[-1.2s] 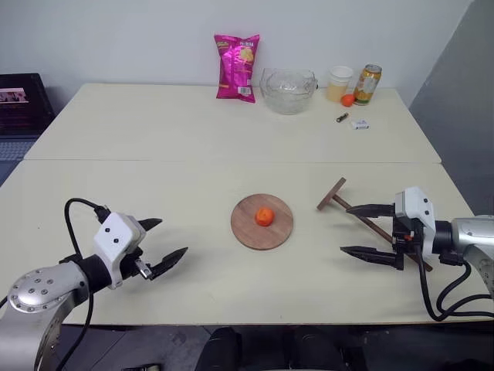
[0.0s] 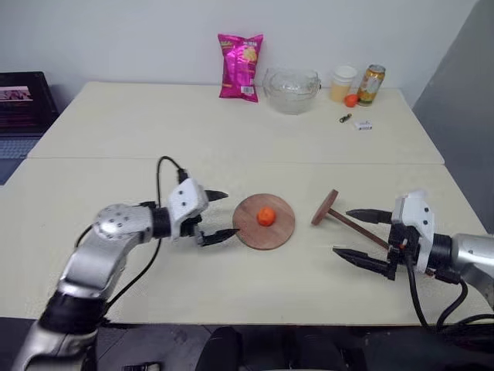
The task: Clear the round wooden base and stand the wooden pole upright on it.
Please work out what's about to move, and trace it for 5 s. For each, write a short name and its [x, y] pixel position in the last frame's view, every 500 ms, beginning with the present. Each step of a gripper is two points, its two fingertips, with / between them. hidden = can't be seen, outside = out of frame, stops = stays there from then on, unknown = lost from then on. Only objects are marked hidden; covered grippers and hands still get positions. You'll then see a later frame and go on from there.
small orange mandarin: [265, 216] [258, 211] [250, 205] [242, 199] [185, 202] [141, 209] [141, 217] [144, 219] [140, 221] stops
wooden pole with round disc top: [365, 230] [363, 236] [362, 239] [360, 243] [362, 243] [364, 244] [365, 245] [365, 247] [362, 247] stops
left gripper: [228, 196]/[240, 230] [240, 197]/[249, 225] [243, 195]/[249, 215] [245, 192]/[249, 205] [187, 195]/[195, 204] [139, 203]/[153, 208] [129, 202]/[153, 213] [128, 197]/[162, 216] [227, 211]/[237, 253] [249, 227]/[254, 272] [257, 233]/[261, 278]
right gripper: [345, 213]/[333, 249] [345, 216]/[331, 253] [345, 217]/[331, 254] [345, 218]/[331, 255] [321, 208]/[314, 249] [294, 202]/[295, 244] [296, 198]/[297, 240] [306, 192]/[304, 233] [352, 210]/[345, 249] [364, 228]/[355, 256] [369, 237]/[360, 255]

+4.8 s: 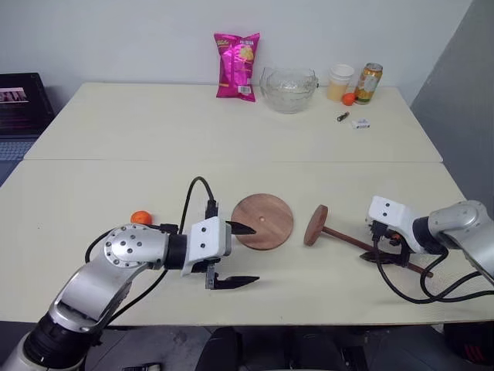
wooden pole with round disc top: [362, 247] [360, 241] [353, 233] [293, 128] [265, 136] [255, 151] [255, 155] [256, 159] [257, 161] stops
left gripper: [256, 232]/[260, 277] [257, 234]/[261, 278] [256, 234]/[261, 278] [199, 218]/[216, 252] [200, 209]/[218, 244] [202, 217]/[215, 255] [202, 219]/[215, 257] [199, 222]/[211, 259] [199, 222]/[212, 259] [201, 220]/[214, 258] [204, 217]/[216, 255]
right gripper: [369, 236]/[359, 256] [368, 240]/[361, 253] [360, 240]/[356, 247] [286, 165]/[283, 173] [252, 168]/[248, 175] [247, 177]/[242, 183] [249, 179]/[245, 186] [250, 182]/[245, 189] [251, 185]/[246, 191] stops

